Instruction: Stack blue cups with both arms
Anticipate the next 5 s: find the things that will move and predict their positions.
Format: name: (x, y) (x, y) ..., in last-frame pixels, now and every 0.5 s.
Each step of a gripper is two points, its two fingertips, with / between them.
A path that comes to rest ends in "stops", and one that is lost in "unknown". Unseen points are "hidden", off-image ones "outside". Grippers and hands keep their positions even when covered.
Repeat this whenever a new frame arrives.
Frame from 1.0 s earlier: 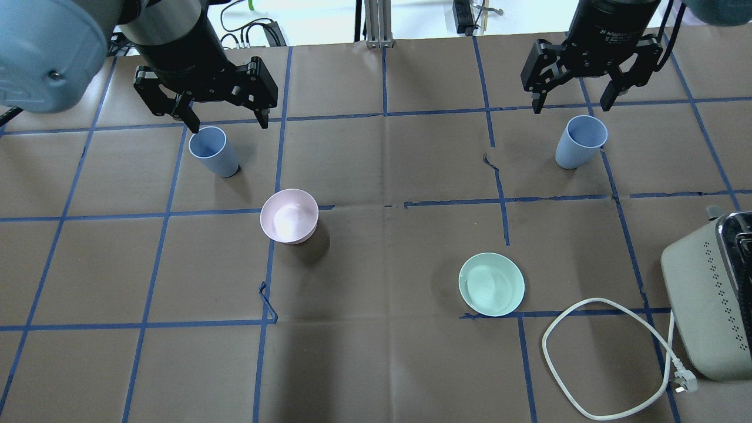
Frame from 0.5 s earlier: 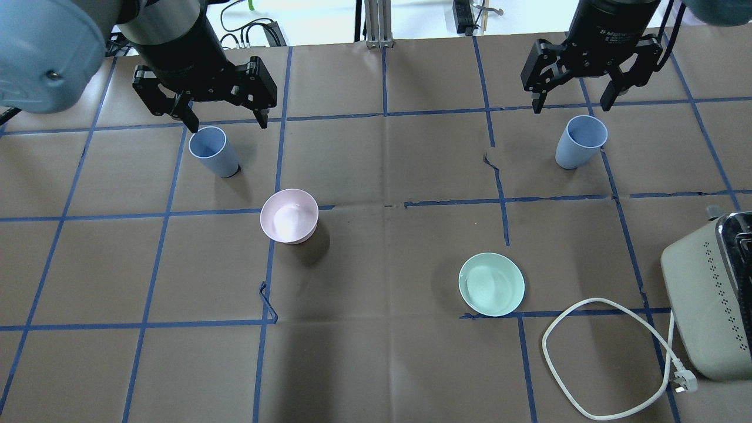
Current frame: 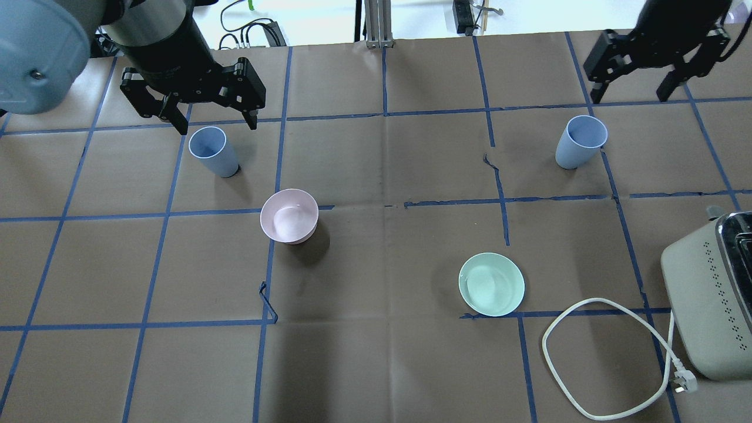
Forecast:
blue cup: (214, 152) (214, 152) (214, 152) (214, 152) (214, 152) (217, 152) (242, 147) (291, 140) (361, 141) (384, 149) (384, 149)
blue cup: (580, 142) (580, 142) (580, 142) (580, 142) (580, 142) (579, 140) (582, 121) (586, 91) (559, 99) (553, 102) (557, 98)
robot's left gripper: (190, 129)/(253, 124) (157, 126)/(216, 122) (166, 121)/(217, 119) (199, 134)/(242, 132) (216, 146)/(249, 145) (233, 150)/(236, 150) (247, 143)/(249, 143) (309, 132)/(311, 132) (376, 134)/(377, 133) (394, 145)/(399, 144) (371, 132)/(410, 124)
robot's right gripper: (596, 100)/(658, 99) (638, 99)/(693, 96) (610, 111)/(657, 109) (593, 126)/(635, 125) (587, 142)/(624, 141) (591, 142)/(607, 142) (602, 117)/(604, 117) (615, 88)/(618, 88) (586, 96)/(589, 96) stops

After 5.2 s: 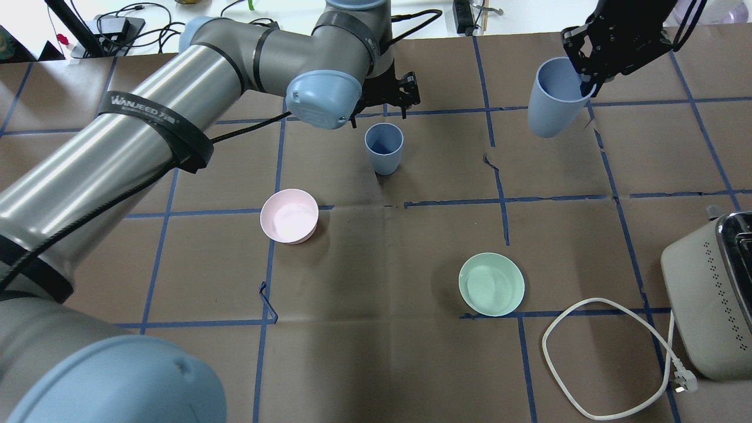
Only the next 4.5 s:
blue cup: (558, 96) (488, 76) (418, 55) (383, 85) (382, 113) (380, 125) (383, 131) stops
robot's left gripper: (354, 123)/(399, 114) (275, 103)/(327, 99) (203, 115)/(263, 112) (182, 131)/(245, 127) (178, 131)/(242, 126) (174, 131)/(239, 124) stops
robot's right gripper: (583, 93)/(586, 93) (552, 59)/(555, 59) (446, 51)/(448, 51) (403, 84)/(405, 84) (403, 112)/(405, 112) (398, 124)/(400, 124) (393, 115)/(409, 118) (422, 71)/(473, 78) (501, 89)/(561, 90) (535, 123)/(598, 126)

